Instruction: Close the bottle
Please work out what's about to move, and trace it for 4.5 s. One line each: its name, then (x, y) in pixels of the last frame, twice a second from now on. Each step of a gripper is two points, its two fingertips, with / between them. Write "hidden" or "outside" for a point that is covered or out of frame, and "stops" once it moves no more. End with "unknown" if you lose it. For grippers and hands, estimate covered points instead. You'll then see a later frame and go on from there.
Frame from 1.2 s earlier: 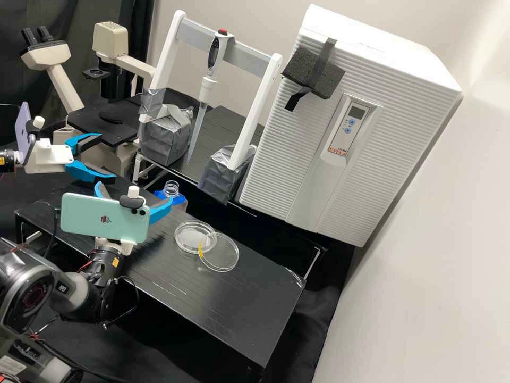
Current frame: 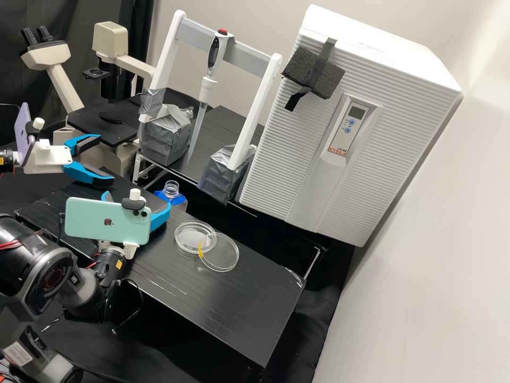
bottle cap: hidden hidden hidden hidden (138, 192) (148, 176) (157, 169) (161, 173) (167, 174) (173, 176)
robot's right gripper: (150, 200)/(133, 196) (148, 201)/(131, 198) (146, 201)/(129, 198) (148, 201)/(131, 198) (151, 193)/(134, 190) (162, 169)/(146, 167) (168, 169)/(152, 166) (172, 173)/(157, 170) (179, 175)/(164, 172) (181, 178)/(166, 175)

